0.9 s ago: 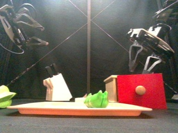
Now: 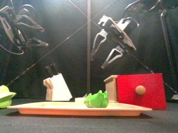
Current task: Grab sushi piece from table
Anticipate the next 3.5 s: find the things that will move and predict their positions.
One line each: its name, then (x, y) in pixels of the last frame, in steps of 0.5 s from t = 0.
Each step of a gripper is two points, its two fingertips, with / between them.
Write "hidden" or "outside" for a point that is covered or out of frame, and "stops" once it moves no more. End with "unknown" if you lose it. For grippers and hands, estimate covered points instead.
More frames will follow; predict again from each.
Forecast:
right gripper: (92, 60)/(103, 68) (76, 74)/(90, 80) (73, 92)/(89, 96) (72, 100)/(90, 102) (72, 102)/(93, 103) (73, 102)/(93, 103) stops

